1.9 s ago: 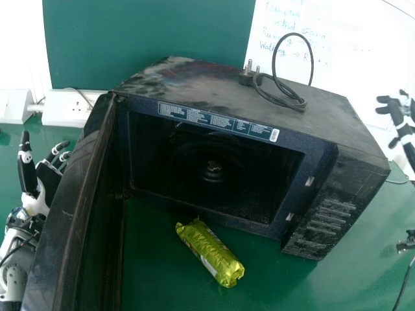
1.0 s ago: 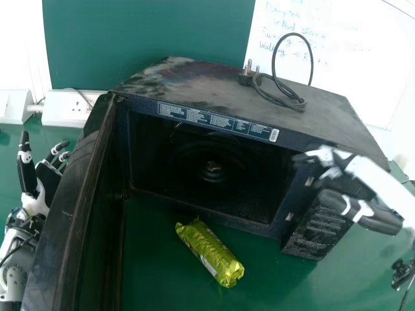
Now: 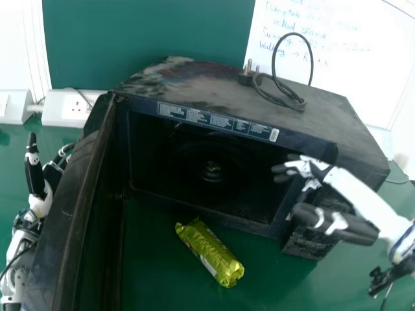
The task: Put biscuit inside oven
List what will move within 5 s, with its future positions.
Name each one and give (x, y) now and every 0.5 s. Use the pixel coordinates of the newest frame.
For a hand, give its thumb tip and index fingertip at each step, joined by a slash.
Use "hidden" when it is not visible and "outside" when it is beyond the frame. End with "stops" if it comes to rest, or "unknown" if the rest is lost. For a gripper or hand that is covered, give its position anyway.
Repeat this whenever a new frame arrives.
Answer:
right robot hand: (294, 209)/(272, 169) (250, 235)/(249, 203) (225, 254)/(236, 221) (214, 265)/(231, 229) (208, 271)/(228, 237) (206, 271)/(225, 243) (206, 268)/(226, 246) (203, 266)/(225, 245) (196, 265)/(219, 242) (191, 268)/(219, 243) (191, 270)/(221, 244)

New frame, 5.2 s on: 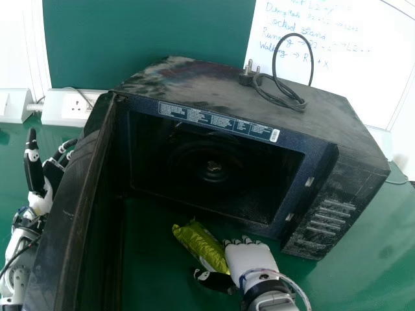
green biscuit packet: (206, 251) (208, 247) (210, 244) (212, 240) (217, 230) (224, 212) (224, 192) (222, 173) (211, 167) (201, 160) (203, 152)
right robot hand: (192, 270)/(222, 244) (196, 260)/(222, 241) (200, 250)/(223, 238) (204, 240)/(224, 235) (209, 232)/(230, 226) (217, 216)/(239, 209) (218, 196)/(240, 189) (216, 174)/(239, 169) (205, 170)/(226, 163) (196, 166)/(215, 155) (198, 157)/(216, 148)

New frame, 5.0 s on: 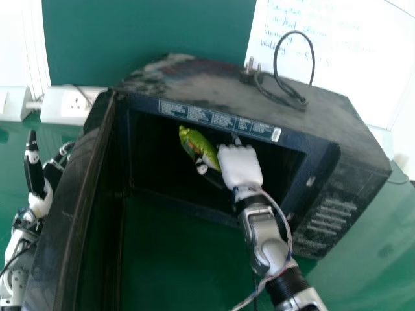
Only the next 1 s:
green biscuit packet: (203, 152) (202, 158) (194, 168)
right robot hand: (198, 157)/(216, 148) (197, 162)/(217, 151) (189, 168)/(214, 154)

